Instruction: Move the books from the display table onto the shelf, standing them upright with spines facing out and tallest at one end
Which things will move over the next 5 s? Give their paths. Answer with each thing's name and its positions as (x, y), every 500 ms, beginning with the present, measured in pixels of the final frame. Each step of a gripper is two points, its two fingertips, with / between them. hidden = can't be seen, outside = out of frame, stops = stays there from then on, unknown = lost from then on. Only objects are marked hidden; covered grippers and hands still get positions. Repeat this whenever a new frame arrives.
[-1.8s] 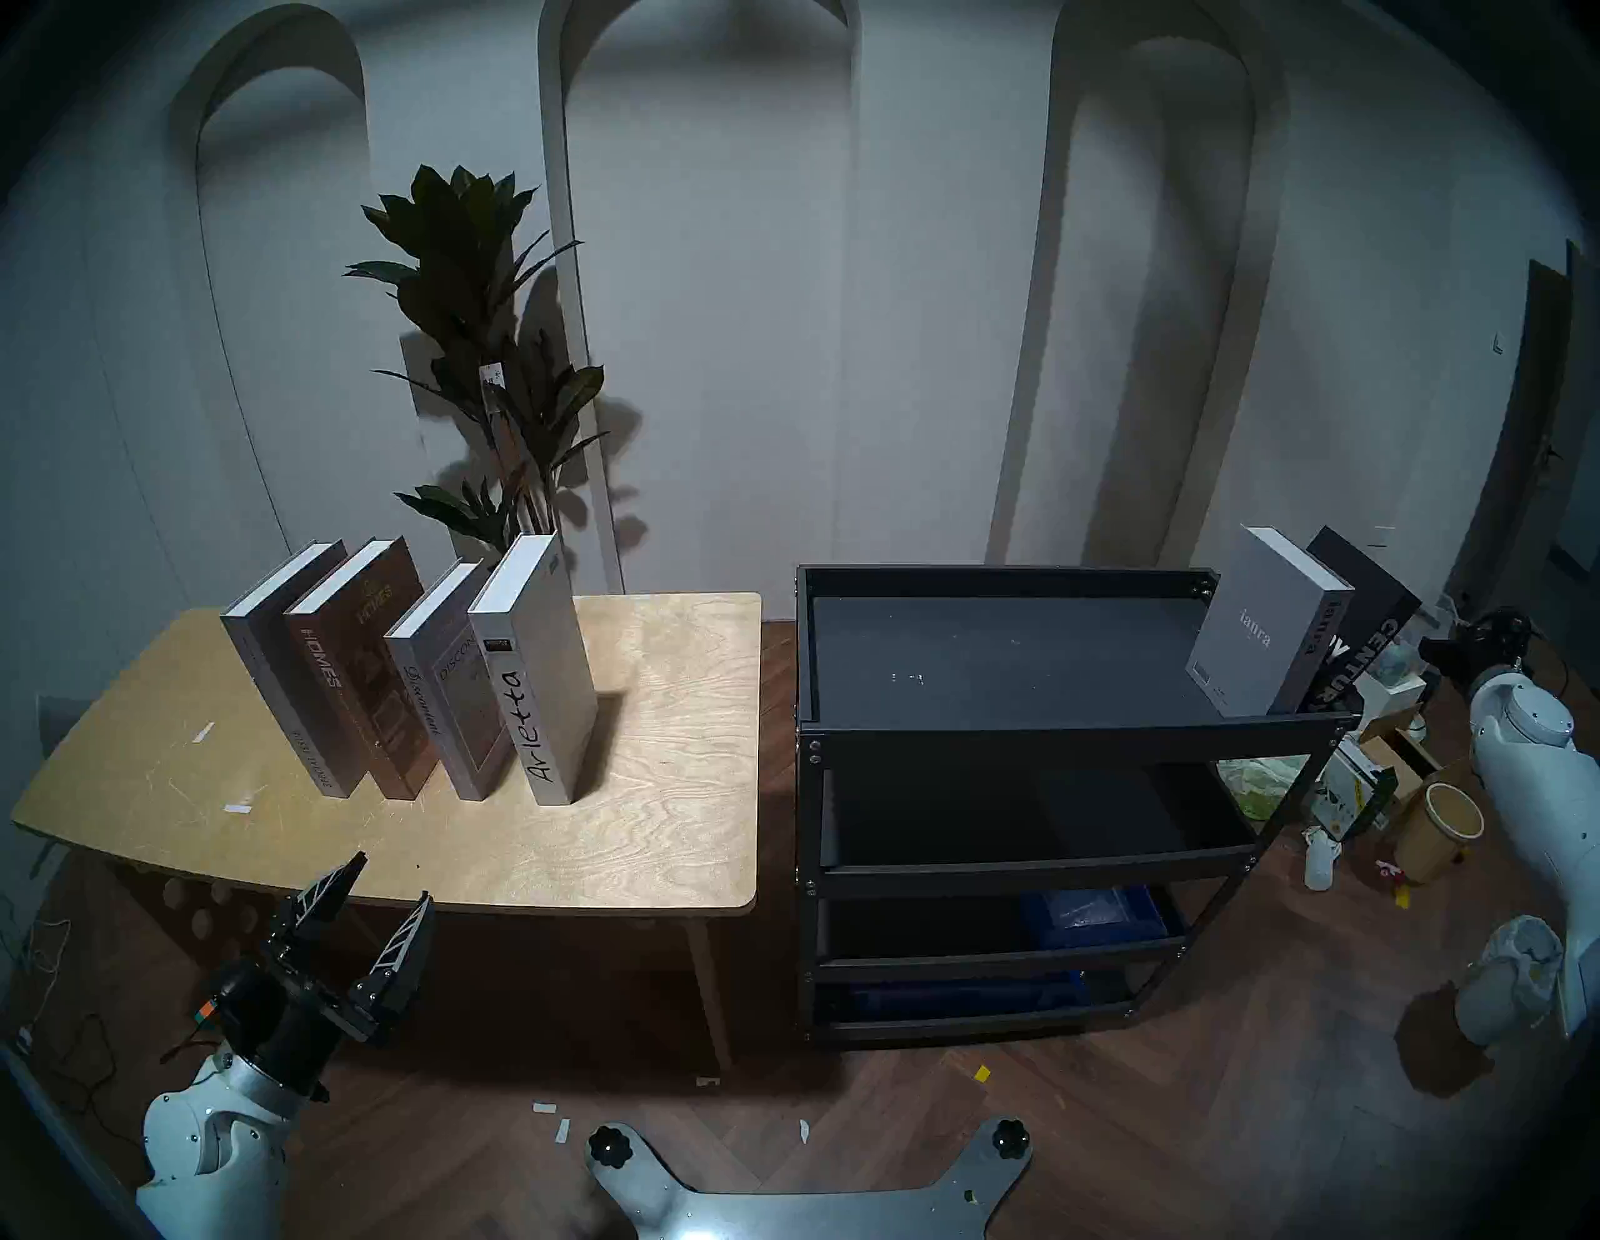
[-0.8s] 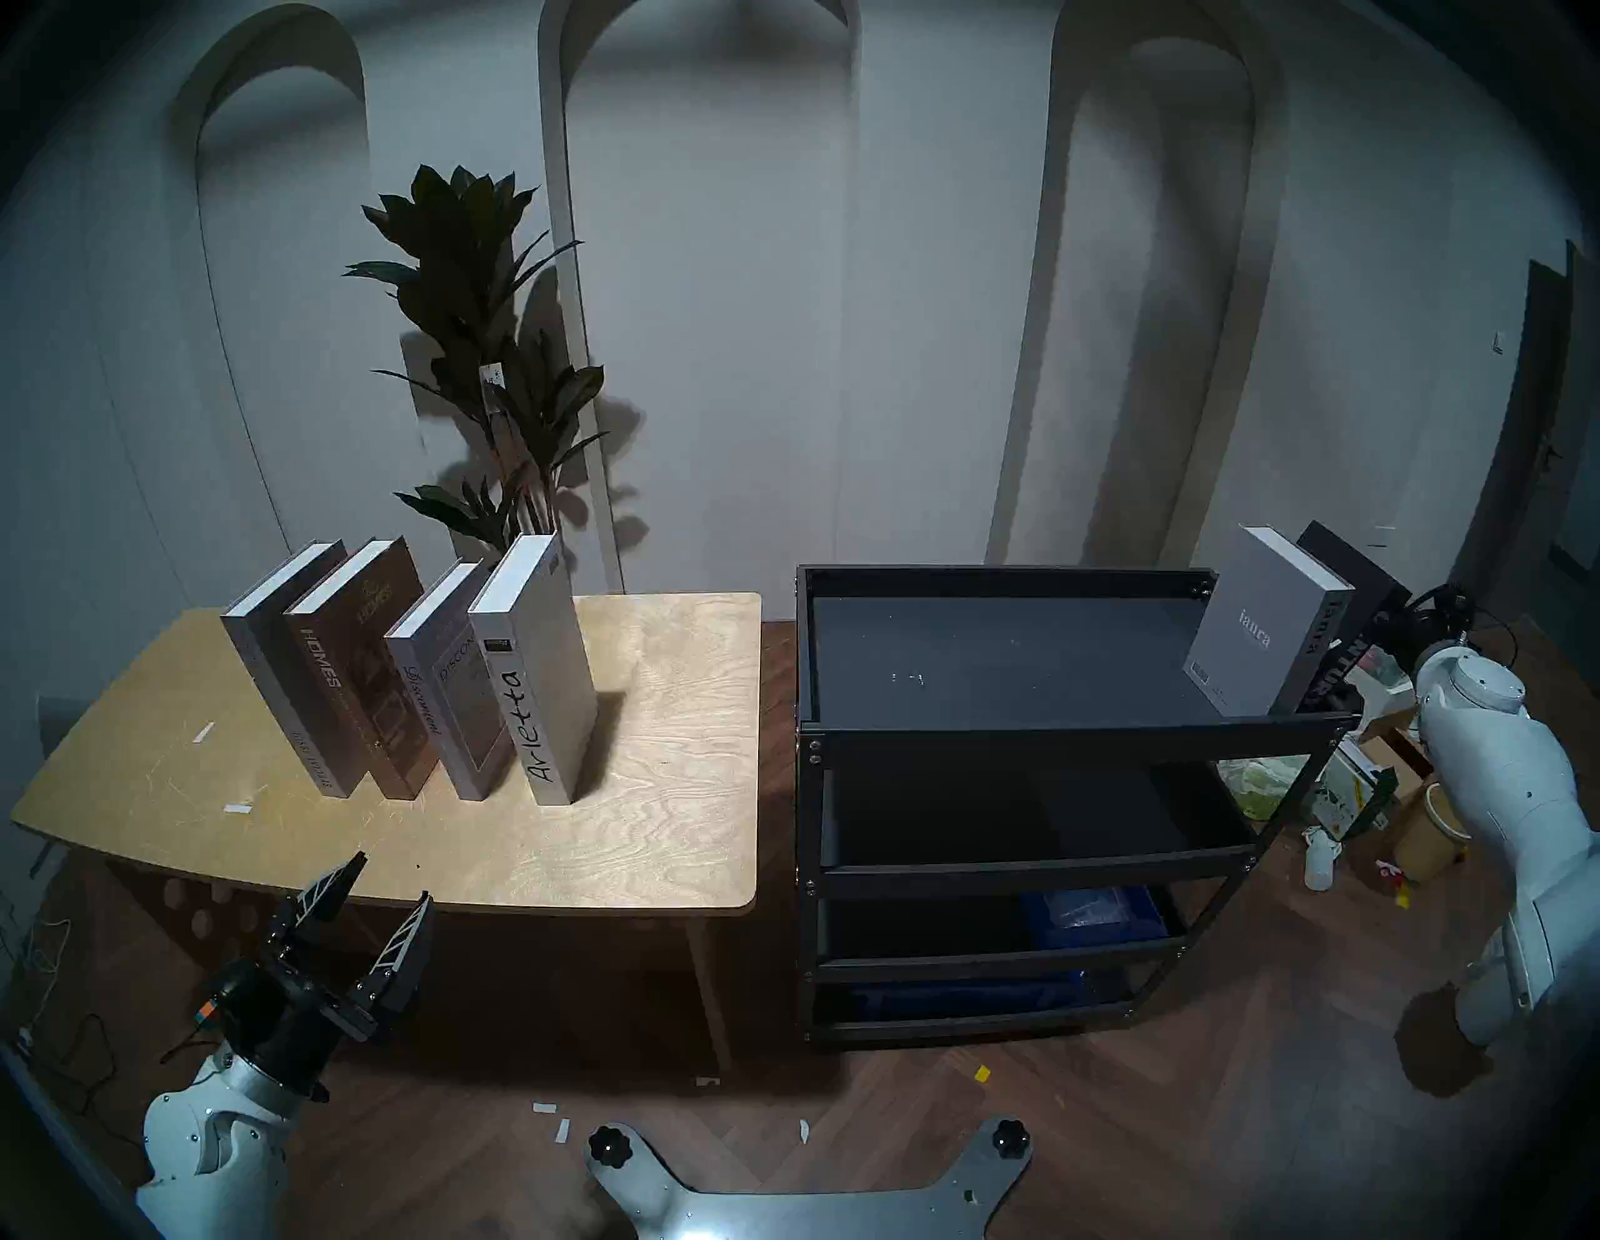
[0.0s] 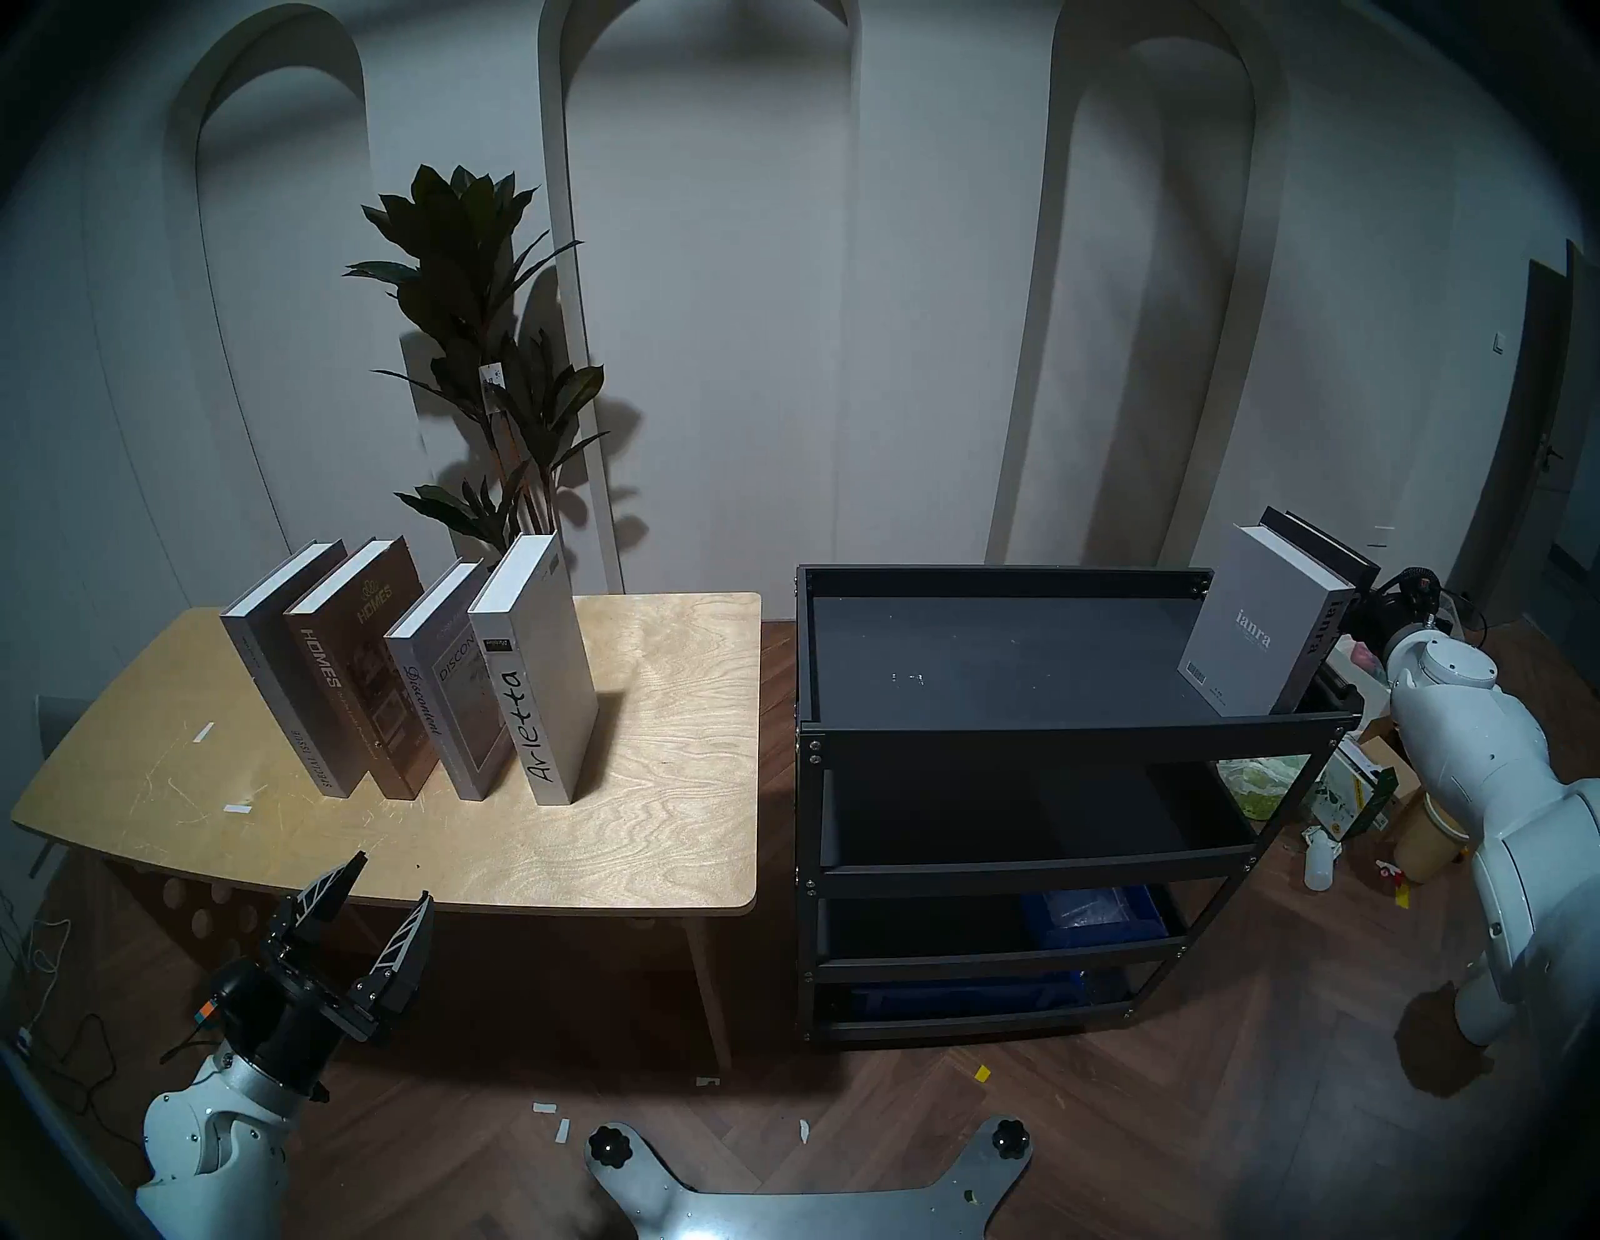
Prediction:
black book: (1290, 610) (1268, 605) (1265, 605) (1243, 598) stops
robot's right gripper: (1374, 595)/(1372, 595) (1352, 586)/(1350, 586) (1353, 580)/(1351, 579) (1423, 562)/(1369, 548) (1450, 505)/(1400, 491) (1389, 423)/(1335, 425) (1316, 445)/(1315, 445) (1370, 445)/(1369, 447) (1473, 526)/(1450, 558) (1476, 627)/(1463, 644) (1435, 603)/(1426, 620)

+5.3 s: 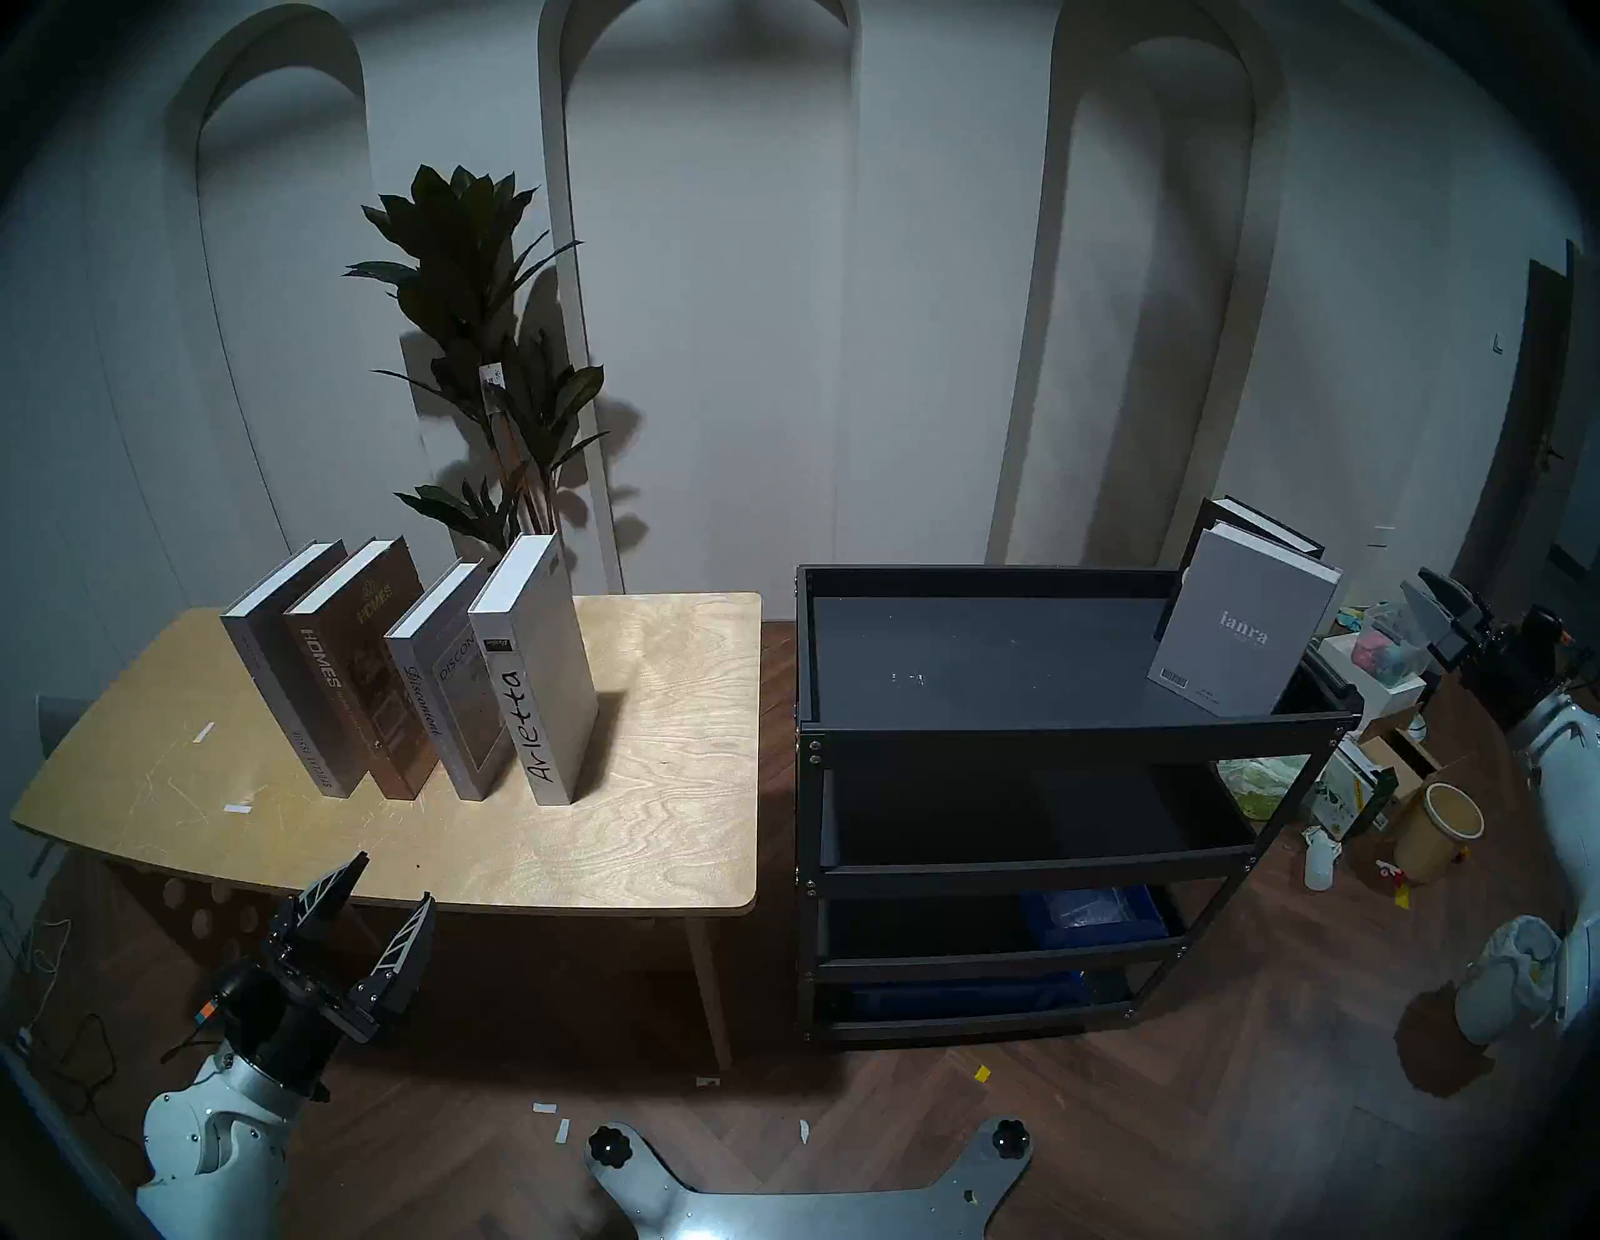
robot's right gripper: (1427, 581)/(1410, 595) (1389, 589)/(1361, 599) (1354, 589)/(1321, 595) (1324, 589)/(1290, 595) (1332, 589)/(1301, 597) (1330, 590)/(1313, 597) (1327, 592)/(1309, 599) (1303, 595)/(1289, 599) (1300, 586)/(1285, 588) (1315, 574)/(1298, 575) (1296, 550)/(1278, 551)

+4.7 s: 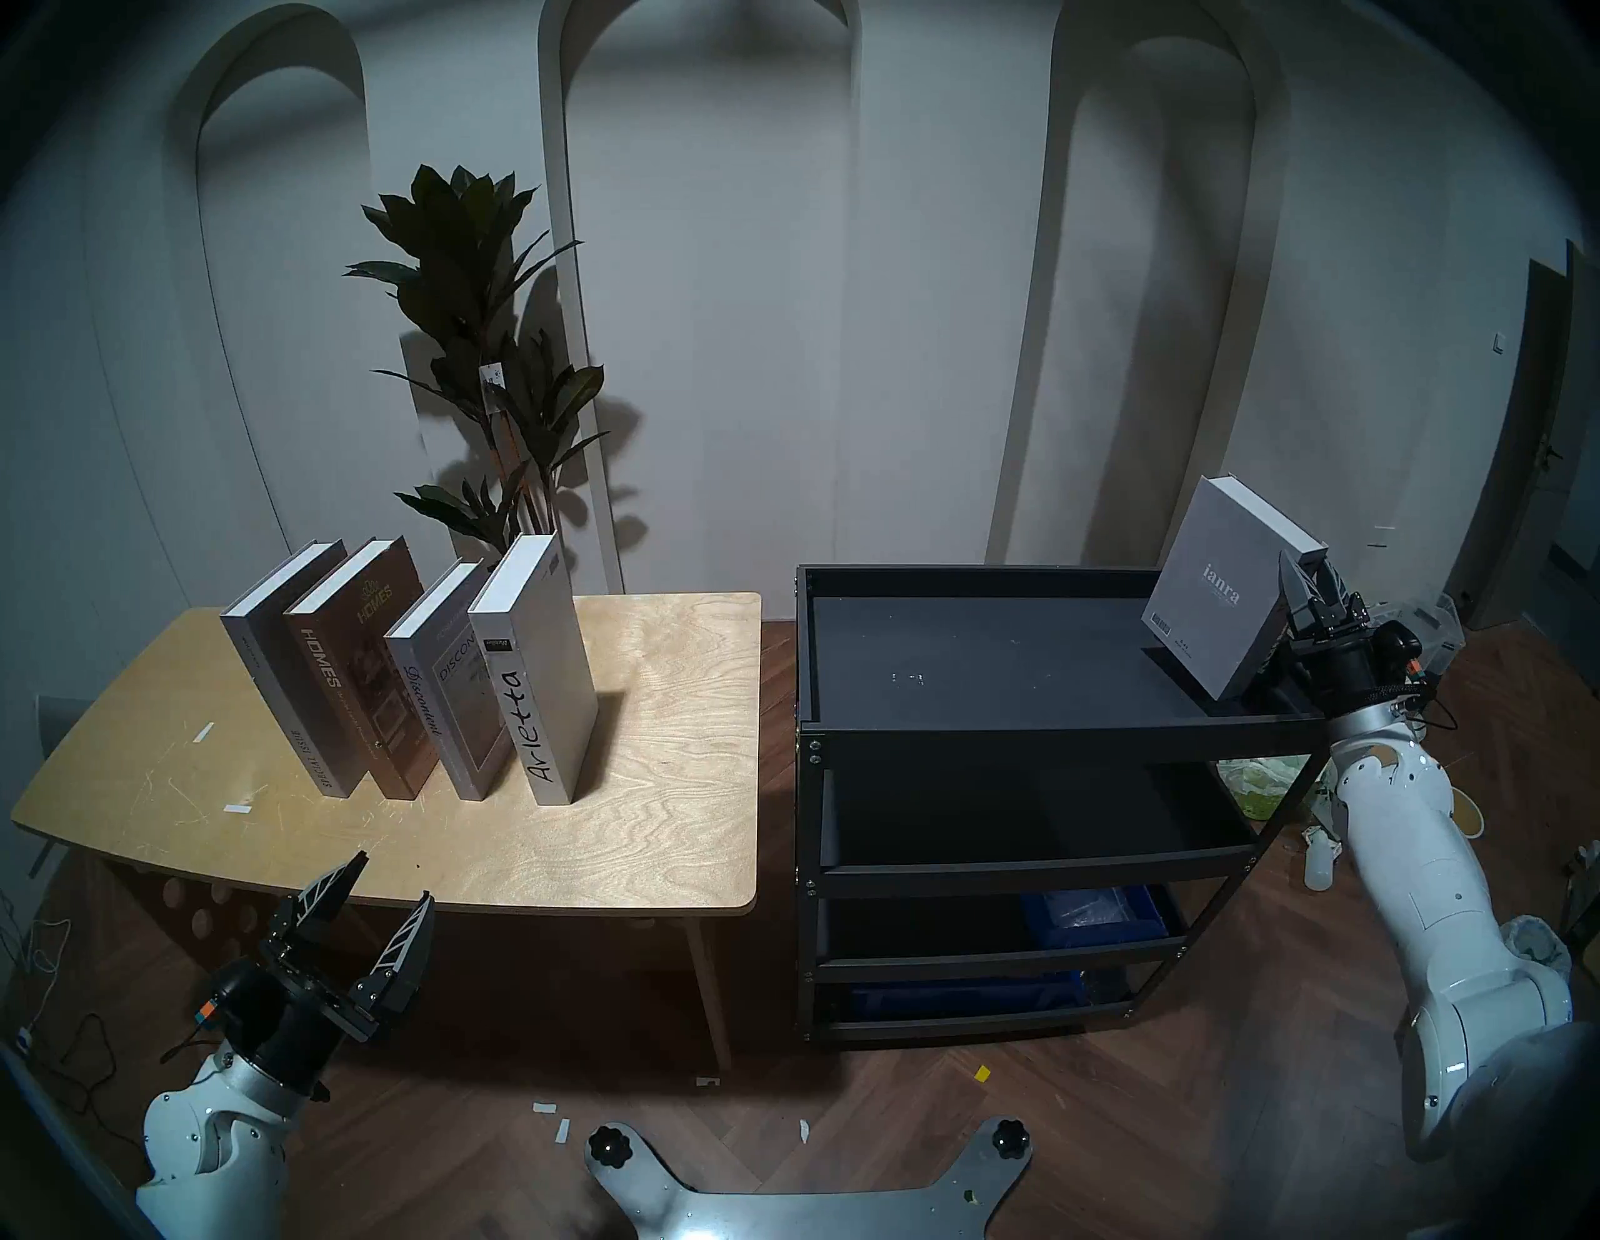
robot's left gripper: (366, 857)/(427, 895) (366, 857)/(427, 895) (366, 857)/(427, 894) (366, 857)/(427, 894) (366, 857)/(427, 894) (366, 857)/(427, 894) (366, 857)/(427, 894) (369, 852)/(425, 892) (421, 817)/(473, 853) (433, 792)/(495, 819) (392, 759)/(462, 772)
robot's right gripper: (1312, 559)/(1294, 561) (1283, 564)/(1265, 565) (1293, 581)/(1274, 580) (1328, 597)/(1264, 590) (1377, 564)/(1309, 553) (1354, 500)/(1283, 484) (1220, 500)/(1142, 485) (1107, 540)/(1018, 531) (1018, 609)/(932, 611) (984, 623)/(901, 630) (978, 616)/(894, 626)

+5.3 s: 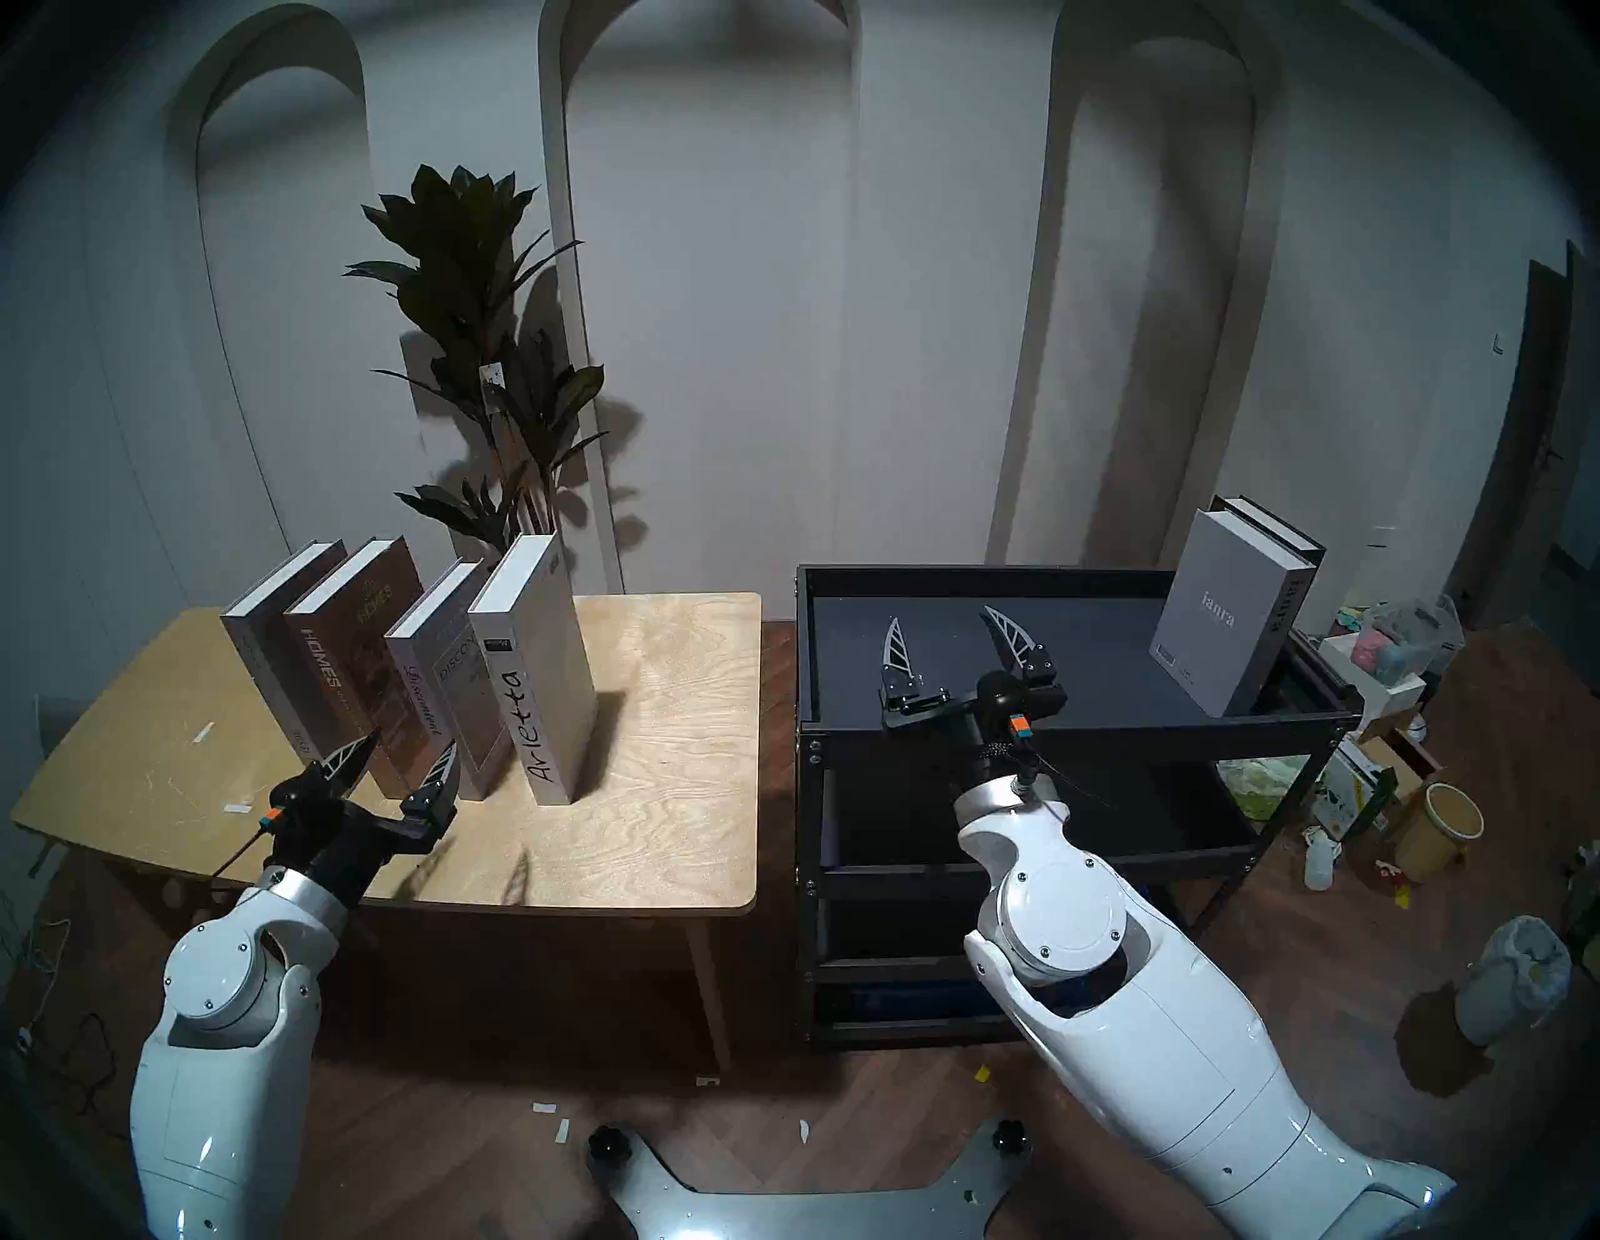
lilac Discoveries book: (460, 678) (460, 678) (460, 678) (460, 678) (460, 678) (460, 678) (460, 678) (456, 671) (446, 654) (440, 614) (435, 558)
robot's left gripper: (383, 731)/(454, 742) (392, 704)/(462, 713) (373, 692)/(443, 700) (390, 688)/(457, 697) (390, 678)/(456, 687) (395, 662)/(459, 671) (406, 643)/(469, 651) (427, 631)/(448, 633) (412, 614)/(433, 616) (399, 580)/(421, 582) (411, 510)/(434, 515)

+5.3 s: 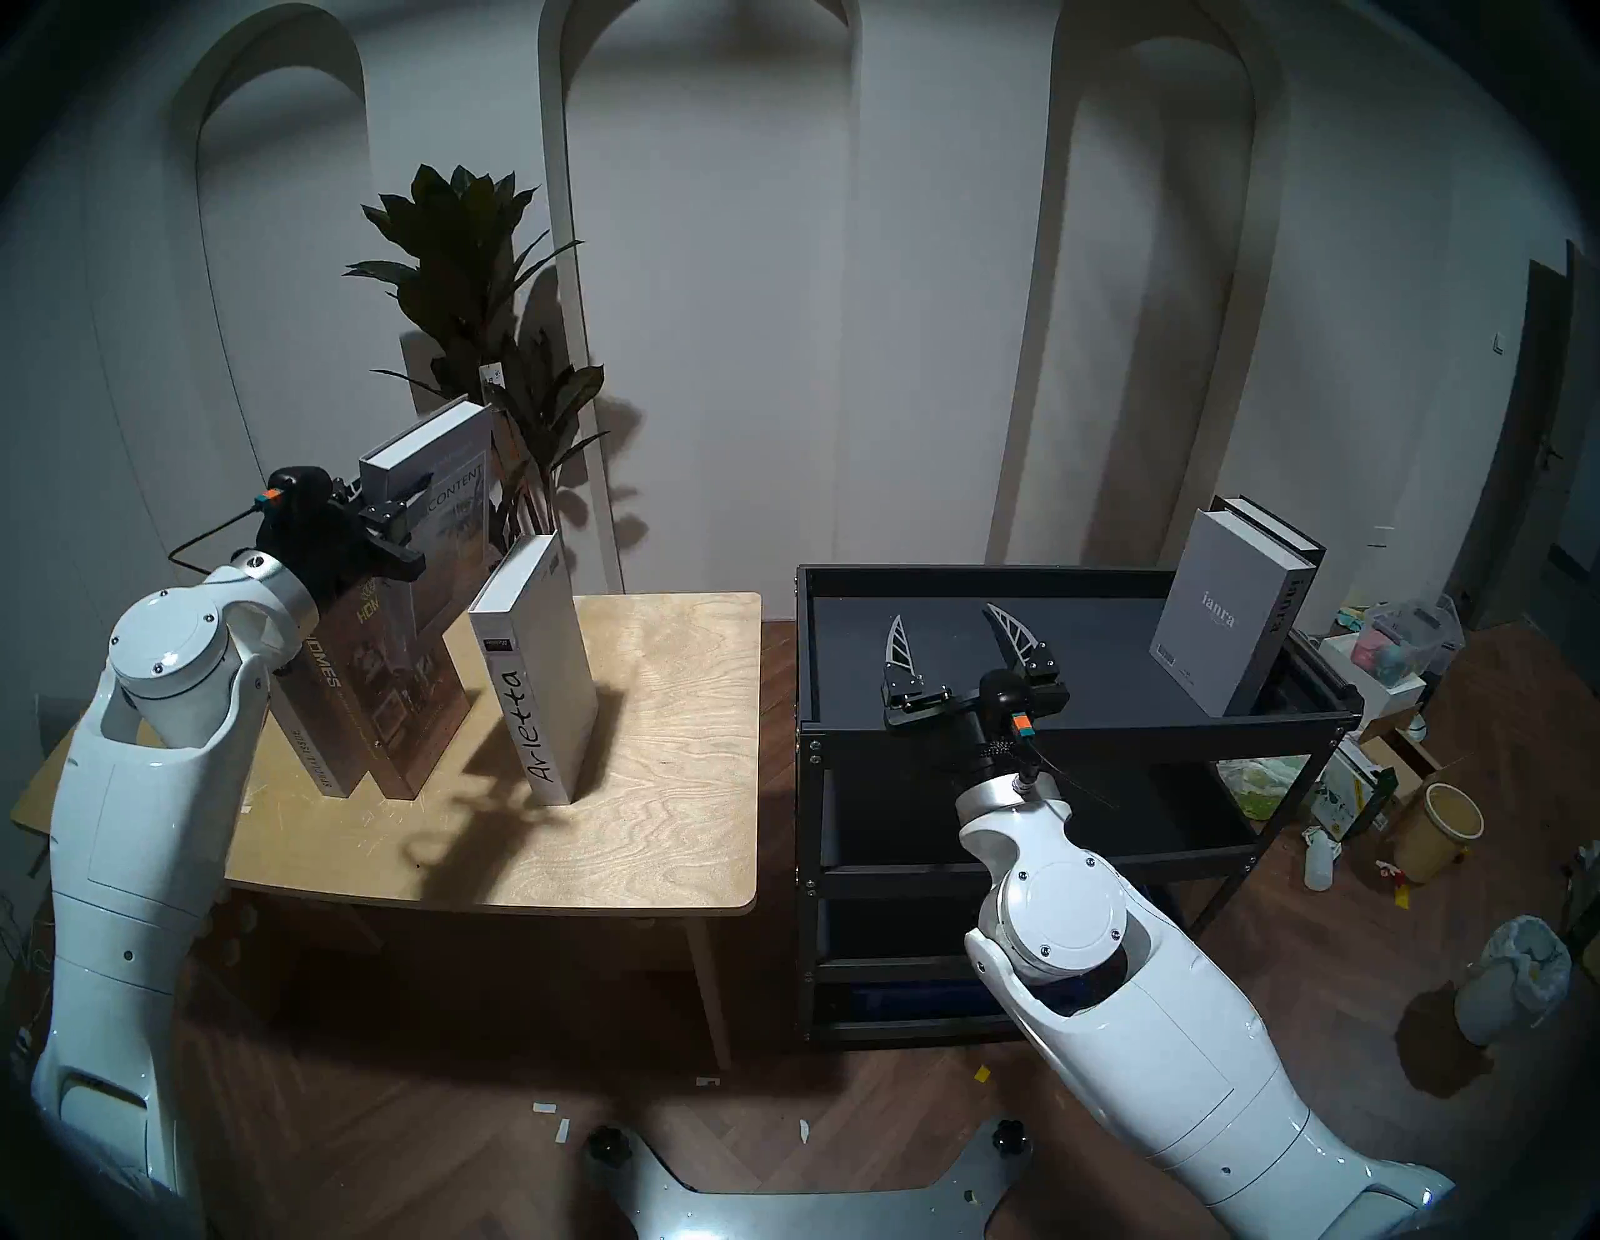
lilac Discoveries book: (432, 525) (417, 422) (472, 335) (572, 293) (693, 295) (755, 342) (760, 345) (772, 375) (769, 419) stops
robot's left gripper: (404, 466)/(428, 475) (384, 353)/(409, 363) (420, 254)/(445, 259) (522, 197)/(548, 198) (649, 198)/(677, 195) (716, 262)/(742, 256) (724, 263)/(750, 254) (745, 288)/(772, 275) (738, 347)/(764, 334) (751, 349)/(777, 336) (755, 337)/(782, 324)
robot's right gripper: (982, 612)/(898, 621) (982, 612)/(898, 622) (982, 612)/(898, 622) (982, 616)/(898, 626) (982, 616)/(898, 626) (981, 615)/(897, 625) (968, 610)/(884, 622) (904, 573)/(821, 589) (866, 500)/(779, 514) (869, 468)/(780, 479) (865, 441)/(774, 449)

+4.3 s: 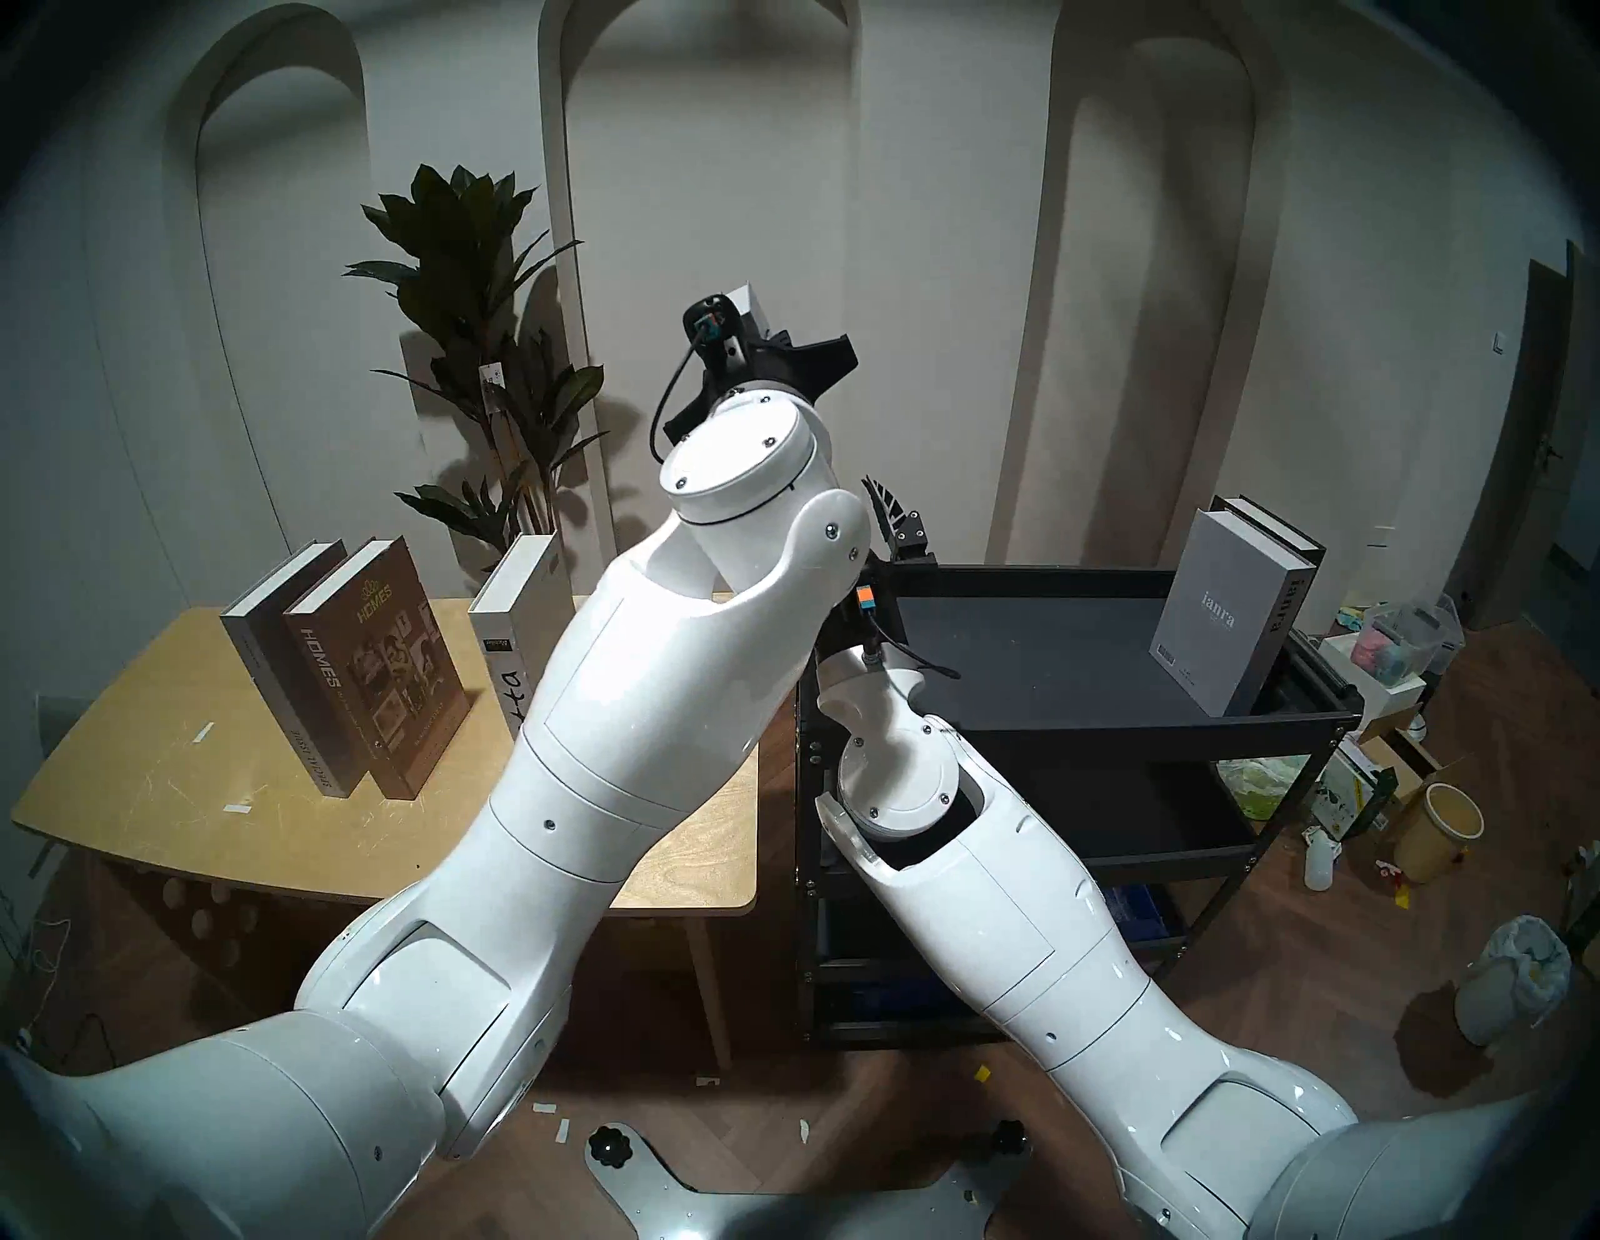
lilac Discoveries book: (768, 425) (777, 419) (783, 417) (780, 418) (783, 420) (801, 436) (855, 457) (966, 448) (1060, 434) (1105, 433) (1115, 458)
robot's left gripper: (744, 349)/(770, 336) (753, 342)/(780, 329) (756, 341)/(783, 329) (751, 340)/(779, 327) (736, 346)/(825, 302) (744, 202)/(842, 136) outside outside (436, 34)/outside (407, 172)/(510, 143) (429, 254)/(533, 246)
robot's right gripper: (863, 479)/(775, 491) (871, 447)/(782, 456) (854, 444)/(764, 452) (836, 450)/(755, 460) (787, 450)/(761, 455) (809, 466)/(785, 471) (871, 504)/(850, 509) (974, 480)/(953, 482) (1084, 463)/(1064, 462) (1118, 464)/(1098, 463) (1131, 486)/(1111, 485)

